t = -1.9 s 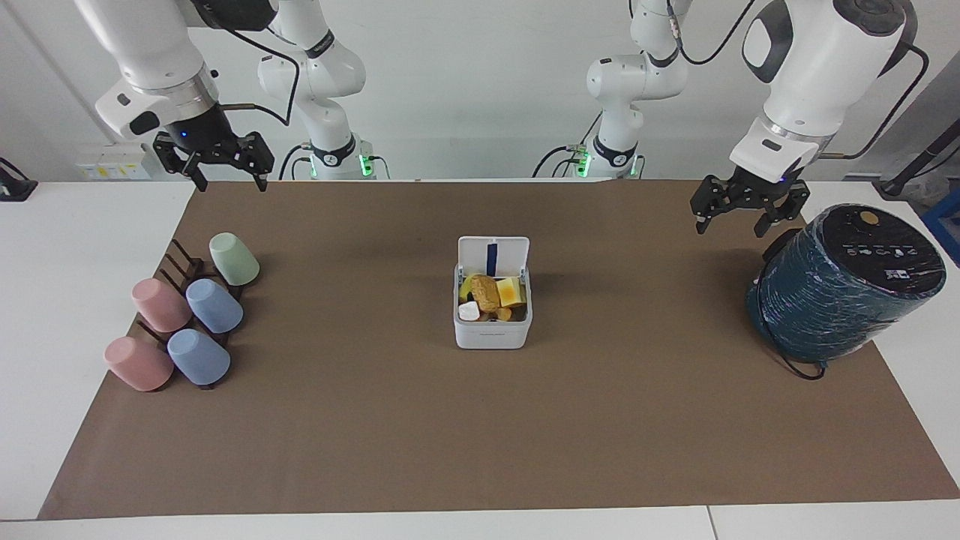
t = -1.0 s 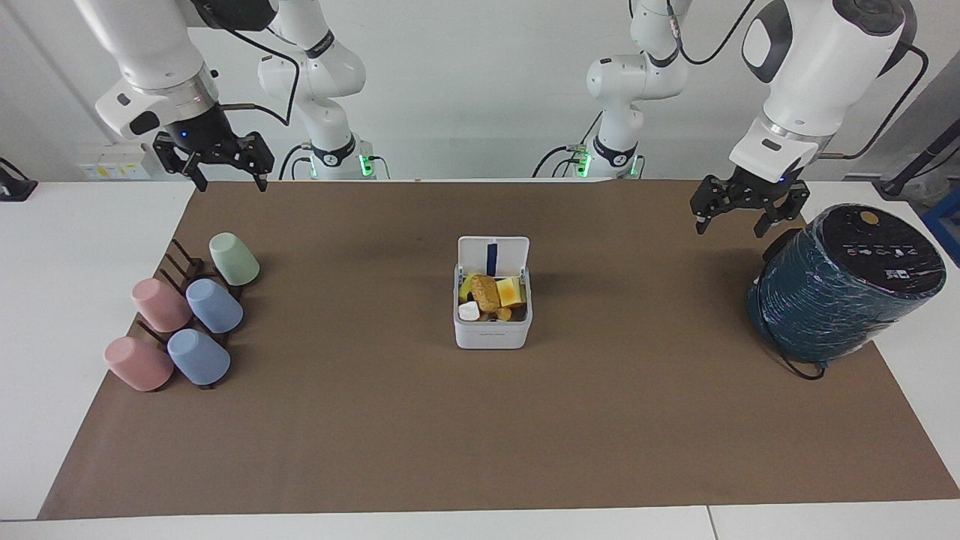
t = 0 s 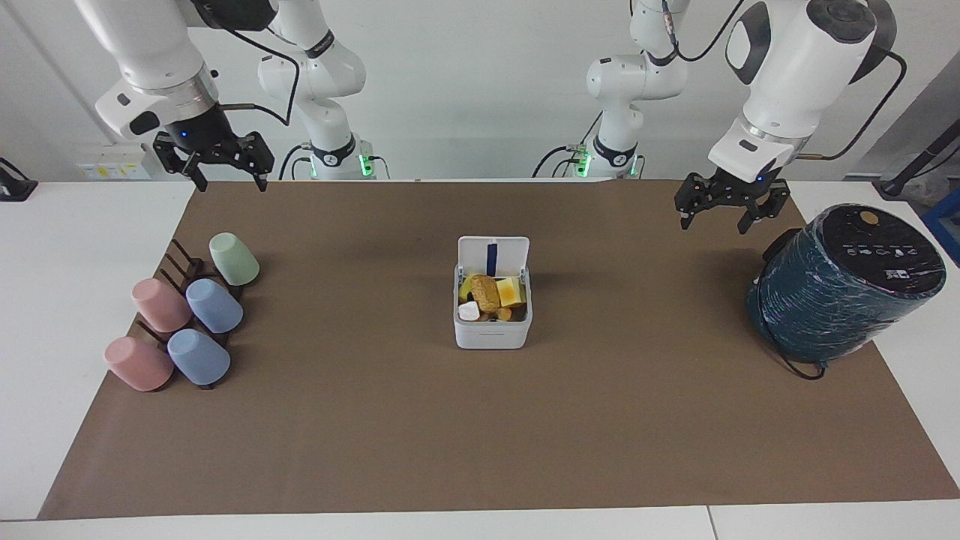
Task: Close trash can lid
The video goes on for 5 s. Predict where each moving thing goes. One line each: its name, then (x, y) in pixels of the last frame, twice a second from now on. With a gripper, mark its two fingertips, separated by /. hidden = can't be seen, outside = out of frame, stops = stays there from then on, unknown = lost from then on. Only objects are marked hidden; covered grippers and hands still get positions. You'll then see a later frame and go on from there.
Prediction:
white trash can lid: (494, 255) (494, 255) (494, 255) (494, 255) (494, 255) (494, 255) (494, 256) (493, 261) (492, 270) (492, 277) (492, 287)
robot's left gripper: (688, 225)/(742, 228) (678, 224)/(732, 228) (618, 214)/(670, 217) (553, 206)/(600, 206) (519, 197)/(545, 197) (503, 212)/(513, 213) (488, 234)/(496, 234) (491, 256)/(499, 256) (499, 276)/(507, 277) (503, 292)/(510, 292) (499, 307)/(507, 308)

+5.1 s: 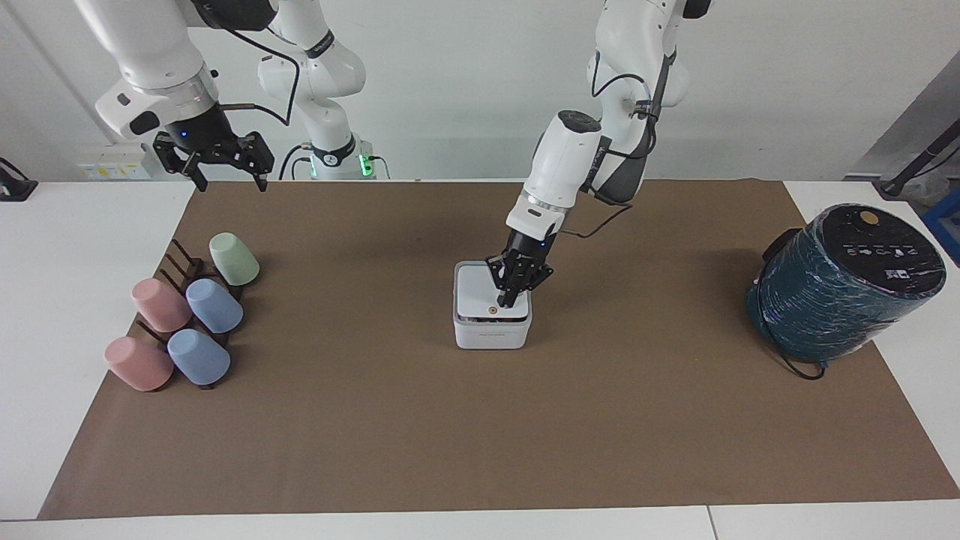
robot's left gripper: (500, 309)/(507, 309) (500, 311)/(507, 311) (501, 312)/(507, 312) (504, 313)/(504, 313) (504, 314)/(504, 314) (503, 313)/(504, 313) (504, 310)/(504, 310) (509, 300)/(509, 300) (569, 280)/(569, 280) (664, 260)/(665, 260) (700, 236)/(705, 236)

